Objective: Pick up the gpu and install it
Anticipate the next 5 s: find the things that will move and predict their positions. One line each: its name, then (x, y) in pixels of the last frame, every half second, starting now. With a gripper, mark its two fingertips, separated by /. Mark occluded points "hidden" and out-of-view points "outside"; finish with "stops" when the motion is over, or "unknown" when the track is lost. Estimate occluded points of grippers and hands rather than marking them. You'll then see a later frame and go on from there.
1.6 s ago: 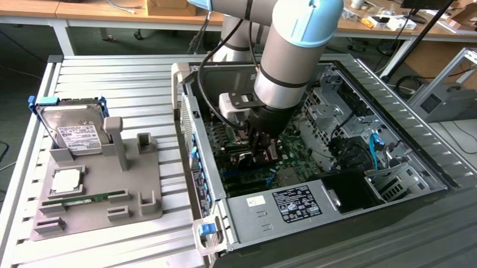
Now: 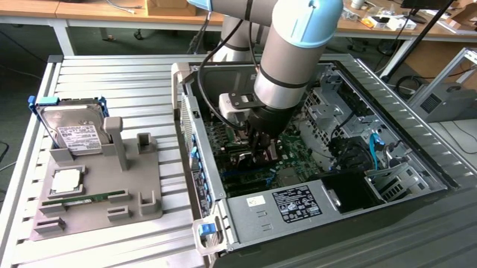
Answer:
gripper: (262, 145)/(264, 151) (262, 145)/(264, 151) (262, 145)/(264, 151) (262, 145)/(264, 151) (262, 144)/(265, 153) (262, 144)/(265, 153) (263, 139)/(267, 148) (265, 132)/(269, 141) (267, 125)/(271, 134) (270, 116)/(274, 125) (273, 106)/(277, 116)

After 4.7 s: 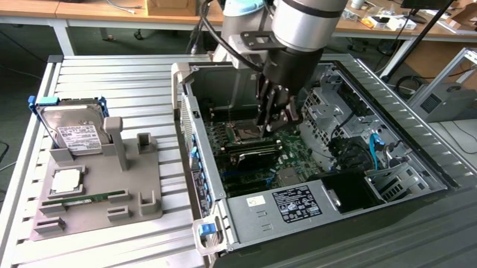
gripper: (271, 113)/(275, 122) (275, 101)/(279, 110) (278, 90)/(283, 99) (278, 90)/(283, 99) (278, 90)/(283, 99) (278, 90)/(283, 99) (280, 94)/(281, 96) (280, 94)/(280, 95) (280, 95)/(280, 95) (279, 99)/(279, 99) (278, 102)/(278, 103)

